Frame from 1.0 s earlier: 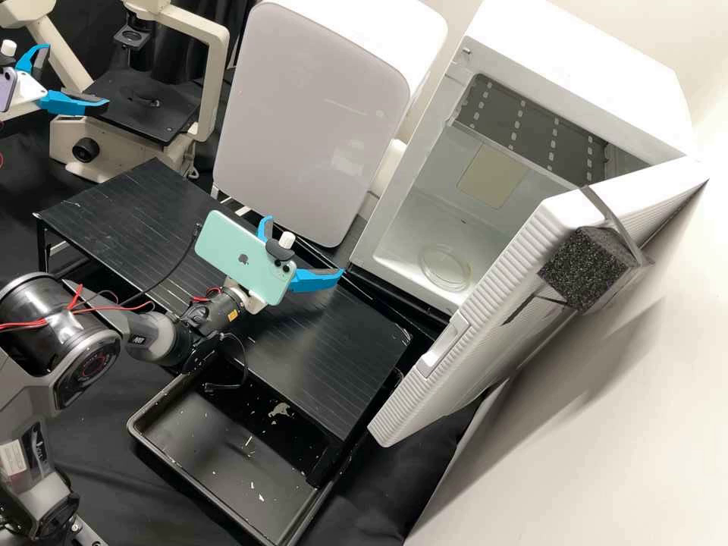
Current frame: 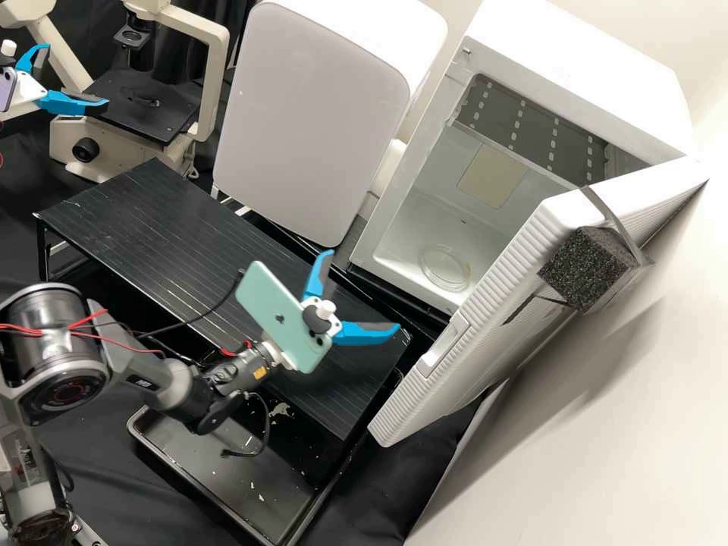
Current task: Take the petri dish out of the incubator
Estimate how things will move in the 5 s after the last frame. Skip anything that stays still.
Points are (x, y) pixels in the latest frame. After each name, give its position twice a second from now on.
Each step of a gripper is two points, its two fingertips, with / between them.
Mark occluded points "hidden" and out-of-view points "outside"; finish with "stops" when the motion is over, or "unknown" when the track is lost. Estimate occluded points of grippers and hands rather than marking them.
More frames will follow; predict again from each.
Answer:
clear petri dish: (445, 267) (445, 267) (445, 267) (445, 267) (445, 267) (445, 267) (445, 267) (443, 268) (428, 278) (382, 303) (281, 282)
robot's right gripper: (396, 333)/(331, 259) (453, 329)/(393, 256) (471, 322)/(413, 254) (478, 311)/(418, 247) (469, 290)/(425, 250) (465, 288)/(421, 249) (466, 290)/(422, 251) (465, 290)/(421, 251) (450, 306)/(406, 263) (409, 332)/(364, 284) (311, 303)/(255, 264)

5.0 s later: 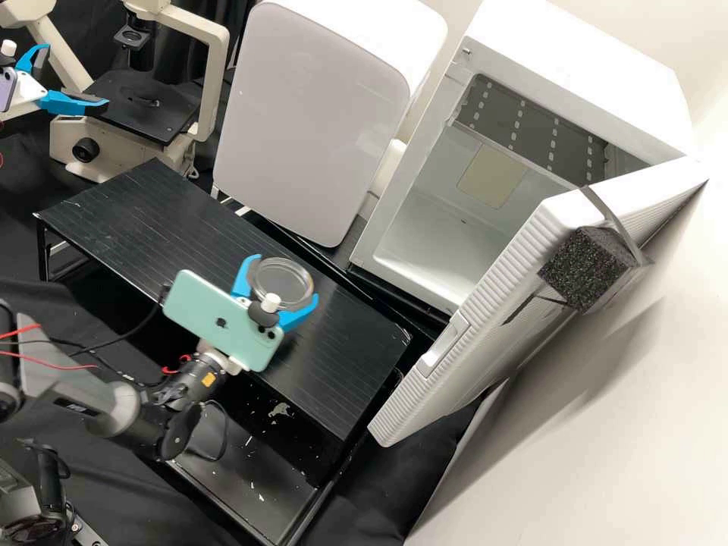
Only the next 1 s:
clear petri dish: (281, 282) (233, 281) (226, 280)
robot's right gripper: (311, 303)/(255, 264) (266, 293)/(204, 262) (272, 304)/(181, 261)

